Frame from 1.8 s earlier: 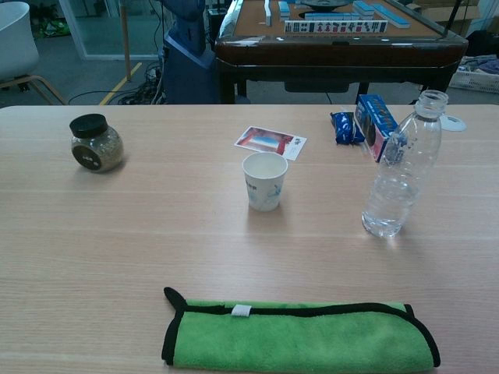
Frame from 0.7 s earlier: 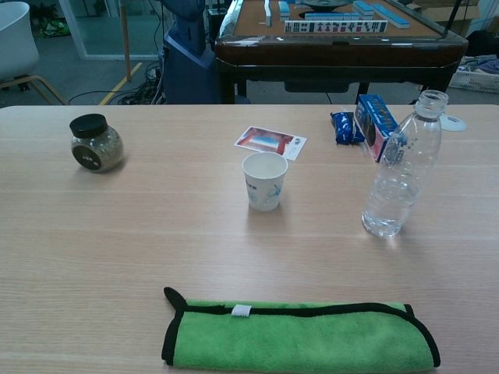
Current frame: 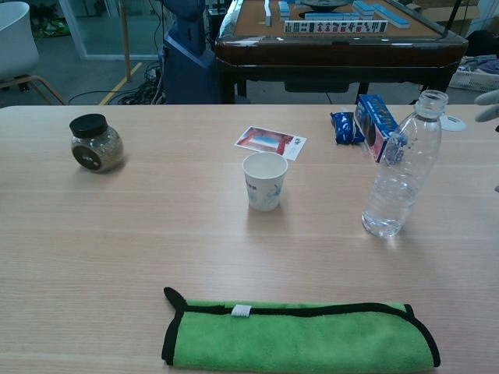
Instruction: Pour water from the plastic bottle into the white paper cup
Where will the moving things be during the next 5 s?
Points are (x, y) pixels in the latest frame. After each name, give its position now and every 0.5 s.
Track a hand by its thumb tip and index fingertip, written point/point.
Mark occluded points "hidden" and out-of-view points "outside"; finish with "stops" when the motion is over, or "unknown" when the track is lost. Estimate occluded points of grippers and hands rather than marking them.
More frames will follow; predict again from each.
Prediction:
clear plastic bottle: (403, 168) (403, 168) (400, 168) (391, 168) (384, 167) (389, 153) (380, 126) (353, 130) (331, 134) (320, 132) (317, 129)
five-fingered robot hand: (496, 189)/(476, 100) (445, 198)/(426, 119) (400, 206)/(384, 136) (376, 211)/(365, 151) (365, 211)/(363, 159) (368, 197)/(366, 145) (371, 167)/(361, 117) (354, 165)/(341, 121) (341, 164)/(324, 125) (339, 159)/(316, 122) (345, 152)/(316, 118)

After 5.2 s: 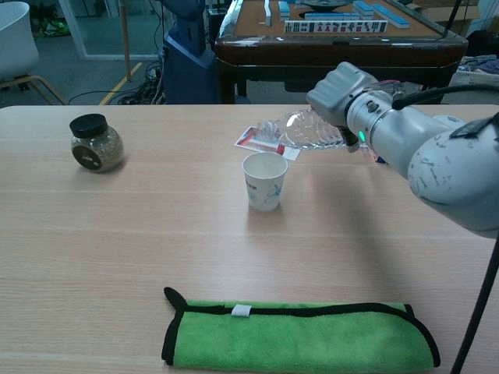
clear plastic bottle: (319, 129) (319, 126) (321, 125) (325, 129) (327, 134) (331, 136) (343, 137) (365, 150) (370, 157) stops
five-fingered robot hand: (349, 150)/(318, 118) (349, 143)/(318, 115) (350, 141)/(320, 114) (353, 148)/(323, 117) (347, 161)/(325, 124) (333, 171)/(322, 130) (329, 179)/(327, 134) (345, 192)/(345, 143) (354, 201)/(351, 149) (370, 201)/(355, 137) (401, 196)/(374, 122)

